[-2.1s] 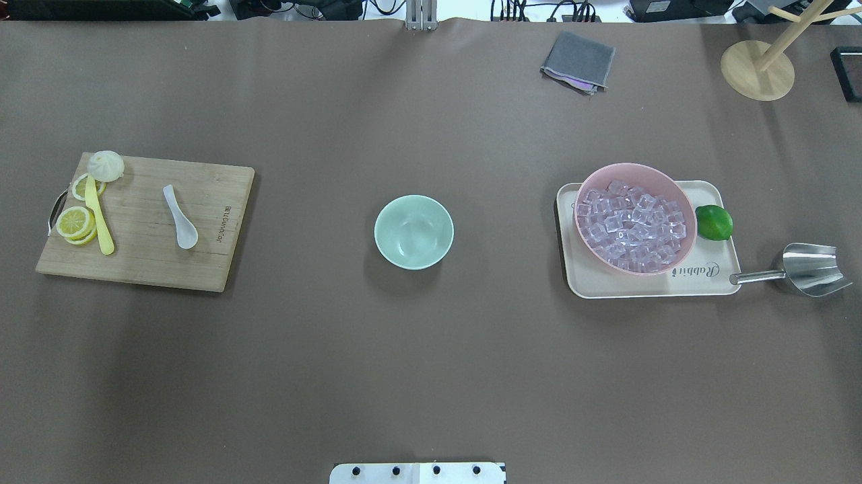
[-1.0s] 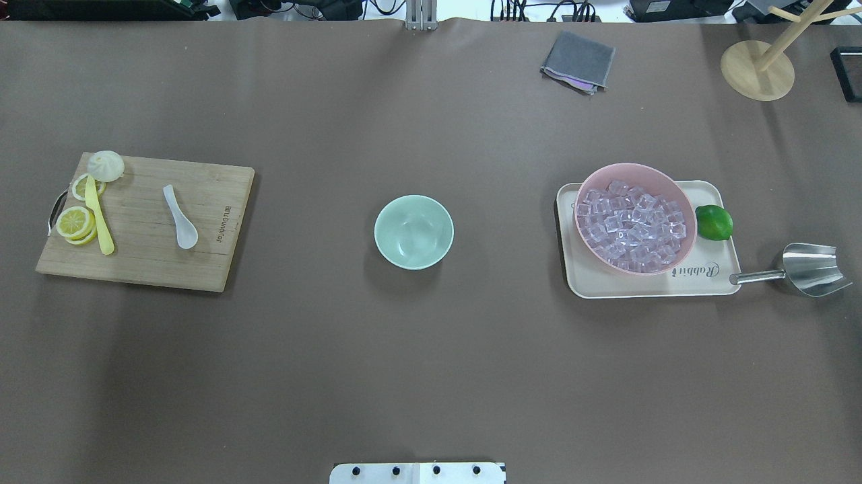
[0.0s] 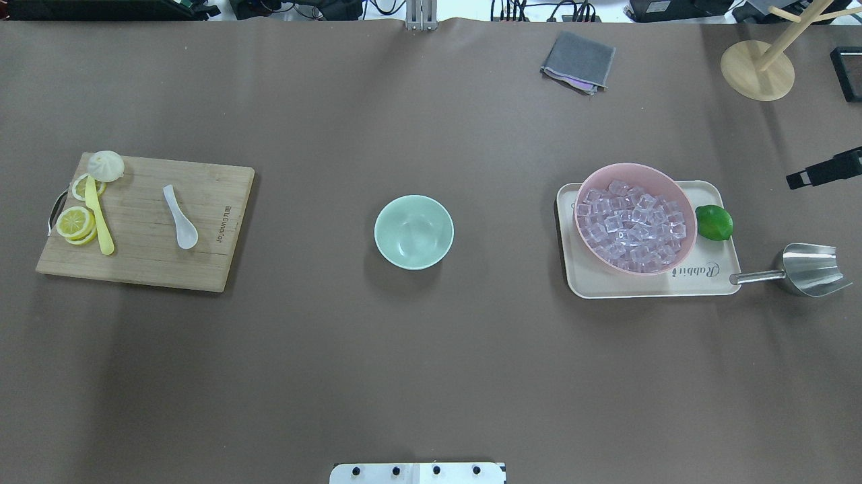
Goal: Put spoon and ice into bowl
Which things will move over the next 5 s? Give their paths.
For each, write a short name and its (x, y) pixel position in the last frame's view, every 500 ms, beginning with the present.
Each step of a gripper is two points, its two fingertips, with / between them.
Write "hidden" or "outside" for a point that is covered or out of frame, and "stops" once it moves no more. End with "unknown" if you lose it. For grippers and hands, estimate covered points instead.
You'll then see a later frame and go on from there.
clear ice cube: (632, 239) (632, 239) (632, 239) (632, 239) (632, 239) (634, 239) (628, 235) (584, 217) (499, 212) (413, 219) (390, 226)
robot's left gripper: outside outside outside outside outside outside outside outside outside (58, 163)/(105, 155) (134, 203)/(177, 195)
robot's right gripper: (789, 183)/(828, 169) (677, 193)/(717, 179) (633, 218)/(664, 204) (624, 231)/(648, 219) (623, 234)/(646, 222) (628, 233)/(645, 224) (631, 232)/(642, 226) (596, 215)/(608, 209) (508, 213)/(521, 209) (433, 218)/(447, 216) (411, 226)/(424, 225)

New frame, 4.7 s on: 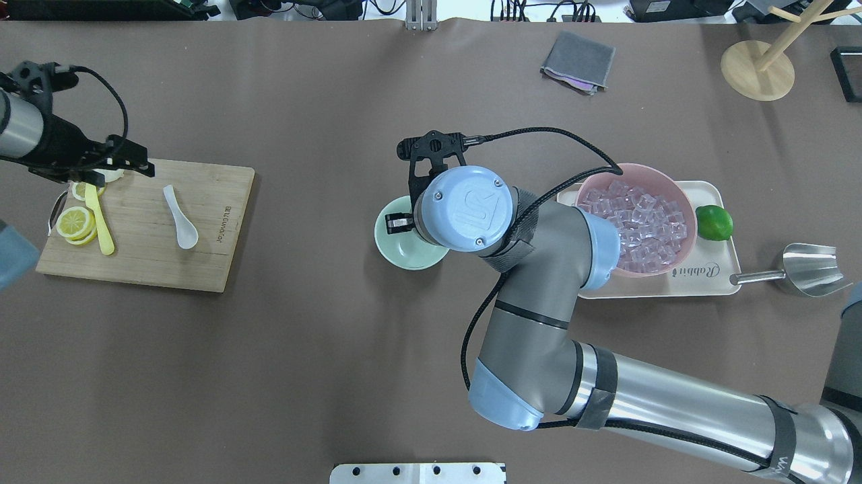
white ceramic spoon: (182, 221) (182, 221) (182, 221) (181, 221) (204, 209) (298, 209) (393, 217) (408, 229) stops
clear ice cube: (392, 223) (388, 228) (398, 234) (408, 233) (408, 233) (408, 233) (408, 233) hidden hidden hidden hidden
robot's left gripper: (102, 181)/(149, 172) (149, 208)/(189, 200) (163, 208)/(195, 202) (167, 210)/(187, 207) (197, 195)/(205, 193) (299, 173)/(307, 171) (388, 193)/(398, 191) (371, 193)/(414, 183) (224, 141)/(275, 139) outside/(50, 126) outside
robot's right gripper: (419, 221)/(433, 219) (409, 229)/(422, 228) (413, 228)/(457, 225) (458, 211)/(514, 211) (533, 186)/(590, 187) (648, 189)/(702, 181) (723, 190)/(776, 177) (738, 181)/(793, 168) (769, 173)/(822, 156) (828, 168)/outside outside

